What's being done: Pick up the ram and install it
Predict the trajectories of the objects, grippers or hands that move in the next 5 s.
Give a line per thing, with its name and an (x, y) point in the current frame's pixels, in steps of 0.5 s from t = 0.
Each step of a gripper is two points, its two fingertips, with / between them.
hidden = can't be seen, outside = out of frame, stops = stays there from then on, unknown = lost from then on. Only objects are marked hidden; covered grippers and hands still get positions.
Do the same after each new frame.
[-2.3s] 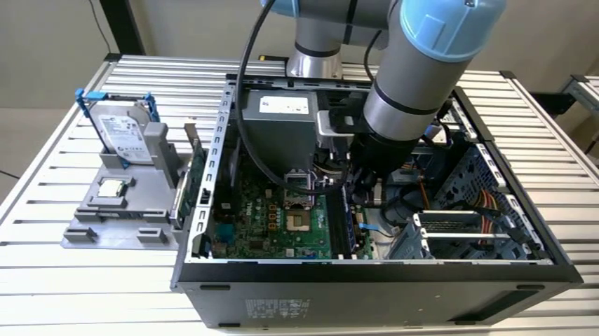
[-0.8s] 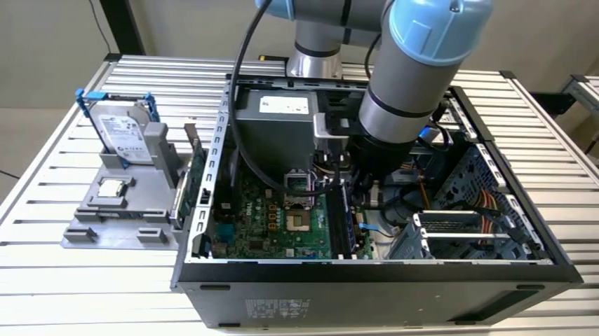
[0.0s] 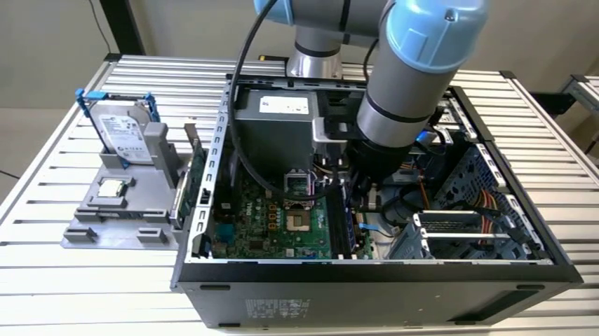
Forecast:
gripper: (352, 204)/(352, 204) (351, 207)/(351, 207) (352, 202)/(352, 202) (354, 197)/(354, 197) (356, 192)/(356, 192) (357, 188)/(357, 188) (358, 186)/(358, 186) (359, 184)/(359, 184) (360, 181)/(360, 181) stops

